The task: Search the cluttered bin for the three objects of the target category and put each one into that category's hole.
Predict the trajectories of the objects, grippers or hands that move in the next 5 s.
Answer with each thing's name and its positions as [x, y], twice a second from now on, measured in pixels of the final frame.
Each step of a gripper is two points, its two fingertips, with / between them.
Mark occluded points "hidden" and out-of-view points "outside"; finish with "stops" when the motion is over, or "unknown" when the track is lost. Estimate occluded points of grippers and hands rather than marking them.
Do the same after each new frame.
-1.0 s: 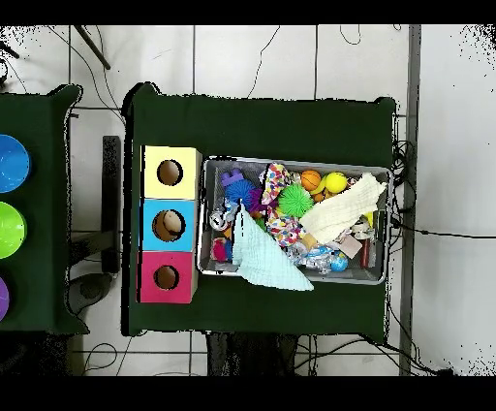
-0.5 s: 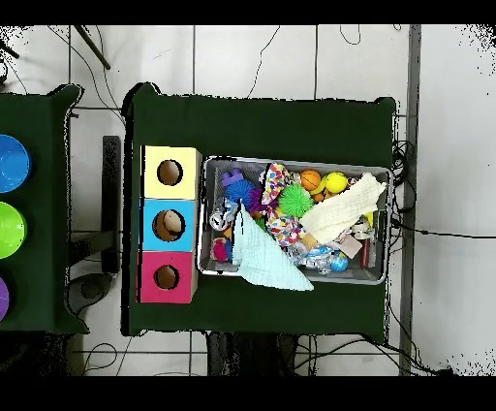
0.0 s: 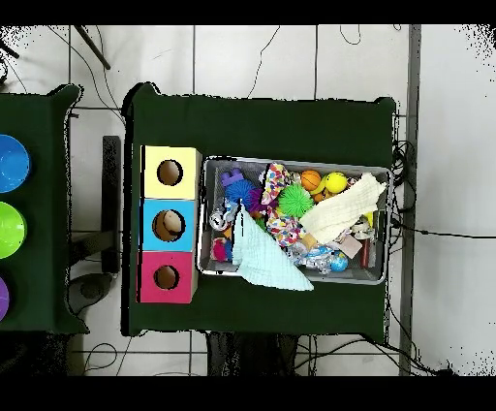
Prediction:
gripper: outside [84, 329]/[109, 337] [127, 294]/[148, 302] [165, 285]/[184, 292] [176, 317]/[193, 319] [181, 335]/[197, 336] [199, 328]/[214, 331] [208, 325]/[224, 328] [202, 296]/[218, 298] [202, 273]/[217, 275] [205, 247]/[220, 249]

